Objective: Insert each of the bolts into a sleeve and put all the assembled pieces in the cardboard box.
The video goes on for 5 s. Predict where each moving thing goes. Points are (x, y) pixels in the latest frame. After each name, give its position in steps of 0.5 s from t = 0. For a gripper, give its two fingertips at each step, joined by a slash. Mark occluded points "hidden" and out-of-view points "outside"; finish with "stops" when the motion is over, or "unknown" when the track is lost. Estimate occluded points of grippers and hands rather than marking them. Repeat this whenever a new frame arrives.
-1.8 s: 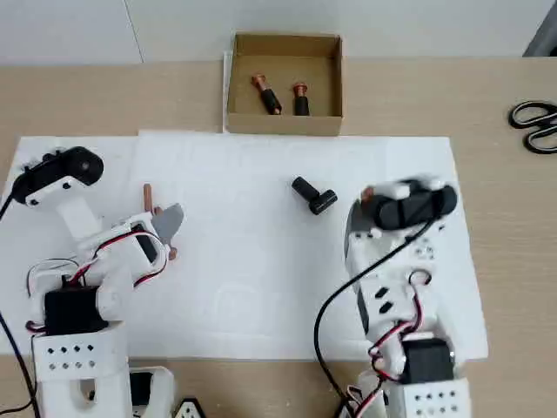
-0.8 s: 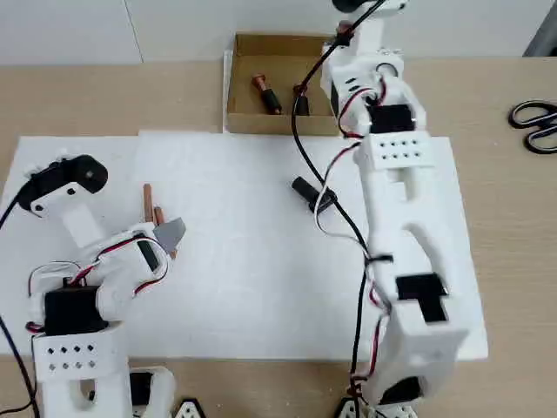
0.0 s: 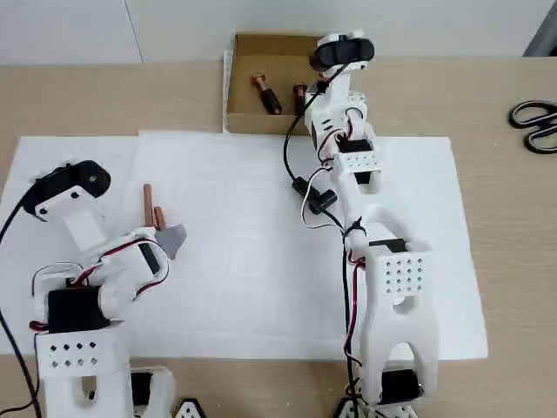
black sleeve: (305, 189) (305, 189) (305, 189) (305, 189) hidden hidden (304, 193) (303, 194) (313, 179) hidden (340, 233)
right gripper: (314, 97)/(332, 96) (311, 97)/(334, 95) (322, 95)/(344, 93) (327, 101)/(349, 99) (307, 138)/(330, 135) (291, 172)/(314, 166) (292, 186)/(312, 179) (294, 192)/(311, 186) (304, 176)/(321, 171) (322, 180)/(340, 176) (328, 216)/(346, 212)

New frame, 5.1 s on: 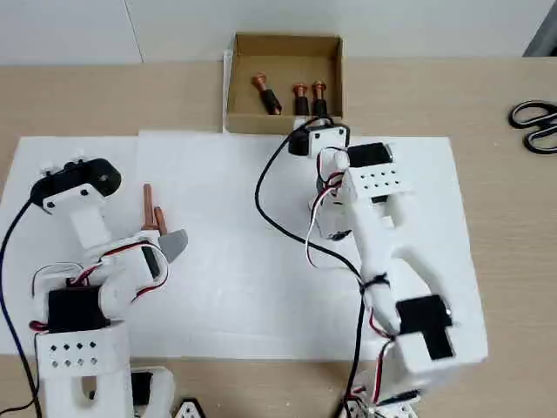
black sleeve: (340, 233) (341, 238) (340, 239) (339, 238) (339, 230) (341, 219) stops
copper bolt: (149, 210) (149, 210) (149, 210) (149, 210) (149, 210) (150, 210) (151, 210) (153, 210) (155, 210) (161, 213) (174, 216)
left gripper: (177, 231)/(184, 230) (177, 231)/(184, 230) (177, 231)/(184, 230) (177, 231)/(184, 230) (176, 228)/(184, 227) (171, 225)/(183, 223) (161, 224)/(181, 223) (151, 224)/(179, 222) (146, 224)/(179, 221) (155, 221)/(175, 221) (168, 218)/(184, 222)
right gripper: (329, 225)/(346, 220) (329, 234)/(349, 229) (329, 236)/(348, 231) (329, 236)/(346, 231) (330, 228)/(347, 223) (331, 217)/(348, 213) stops

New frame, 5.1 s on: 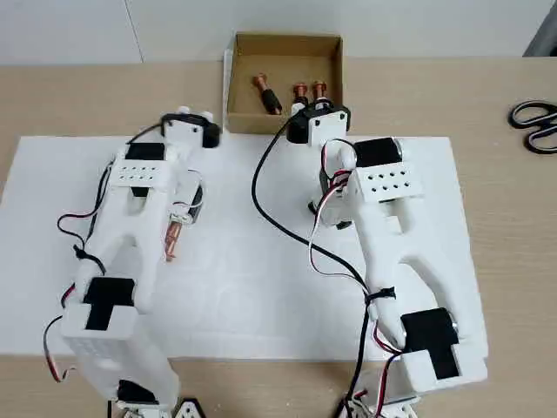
black sleeve: (321, 202) (320, 202) (320, 202) (320, 202) (320, 202) (320, 202) (320, 202) (320, 202) (320, 206) (319, 224) (318, 225)
copper bolt: (177, 217) (189, 215) (203, 212) (206, 212) (206, 212) (206, 212) (206, 212) (206, 211) (206, 212) stops
copper bolt: (174, 235) (190, 234) (193, 233) (193, 233) (193, 233) (193, 233) (193, 233) (193, 233) (192, 232) (187, 230) (181, 227)
white paper sheet: (259, 246) (258, 246) (258, 246) (258, 246) (258, 246) (258, 246) (258, 246) (258, 246) (256, 247) (250, 253) (249, 253)
left gripper: (171, 218)/(187, 223) (187, 216)/(196, 240) (191, 210)/(200, 235) (162, 194)/(184, 212) (157, 187)/(188, 184) (166, 206)/(194, 188) (180, 229)/(200, 203) (193, 242)/(206, 215) (194, 241)/(206, 219) (191, 241)/(200, 228) (184, 239)/(194, 231)

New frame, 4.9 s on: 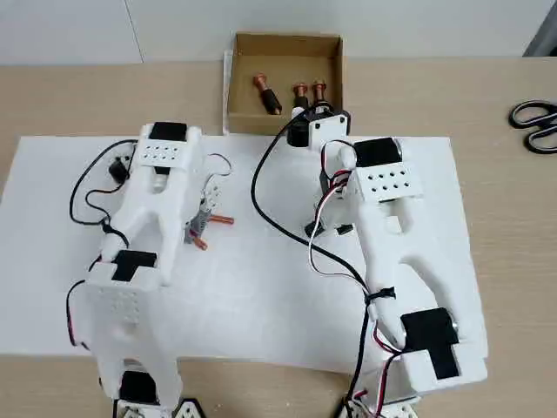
copper bolt: (184, 229) (169, 218) (161, 214) (162, 219) hidden hidden (162, 219) stops
left gripper: (188, 242)/(198, 233) (166, 228)/(179, 224) (153, 219)/(174, 222) (161, 211)/(193, 213) (173, 202)/(206, 197) (180, 214)/(206, 204) (187, 226)/(206, 210) (191, 219)/(206, 208) (194, 210)/(207, 205) (194, 206)/(207, 205) (194, 205)/(208, 207)

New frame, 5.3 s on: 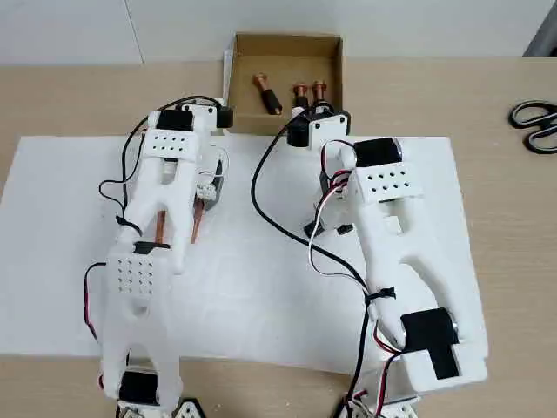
black sleeve: (343, 225) hidden hidden hidden hidden (309, 212) (304, 222) (305, 224) (298, 230) stops
copper bolt: (199, 215) (196, 200) (187, 182) (185, 170) (195, 165) (204, 161) (243, 169) (270, 183) (282, 190) (285, 195) (287, 206)
left gripper: (194, 207)/(208, 210) (191, 190)/(205, 192) (181, 170)/(196, 172) (176, 157)/(192, 157) (181, 151)/(198, 149) (185, 145)/(204, 141) (224, 151)/(242, 146) (254, 162)/(272, 158) (266, 169)/(285, 166) (269, 175)/(288, 171) (272, 187)/(291, 184)
right gripper: (333, 224)/(351, 219) (333, 209)/(351, 204) (338, 191)/(357, 185) (334, 188)/(354, 183) (318, 199)/(339, 194) (302, 210)/(324, 205) (292, 224)/(315, 219) (291, 226)/(316, 220) (286, 233)/(309, 225) stops

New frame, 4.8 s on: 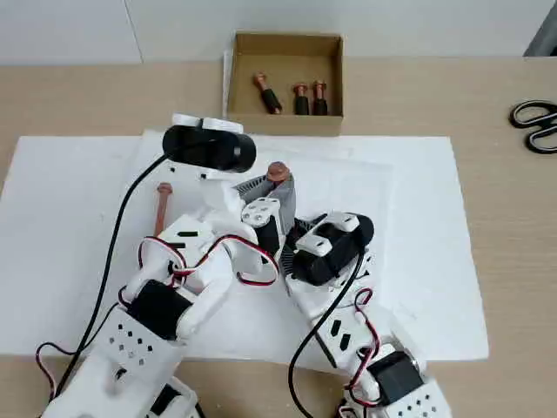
black sleeve: (298, 232) (298, 232) (297, 233) (297, 234) (295, 237) (332, 210) (304, 105) (304, 76) (296, 89) hidden (291, 102)
copper bolt: (285, 198) (291, 218) (292, 226) (294, 233) (294, 236) (333, 208) hidden hidden hidden hidden (292, 92)
left gripper: (270, 178)/(289, 174) (276, 201)/(295, 200) (277, 210)/(296, 210) (264, 212)/(292, 217) (196, 207)/(232, 204) (176, 203)/(192, 198) stops
right gripper: (286, 233)/(309, 226) (286, 234)/(309, 226) (286, 235)/(308, 227) (285, 235)/(308, 227) (281, 236)/(305, 228) (319, 212)/(341, 206) (292, 110)/(313, 104) (294, 75)/(313, 71) (287, 87)/(305, 84) (282, 91)/(304, 86) (297, 84)/(323, 78)

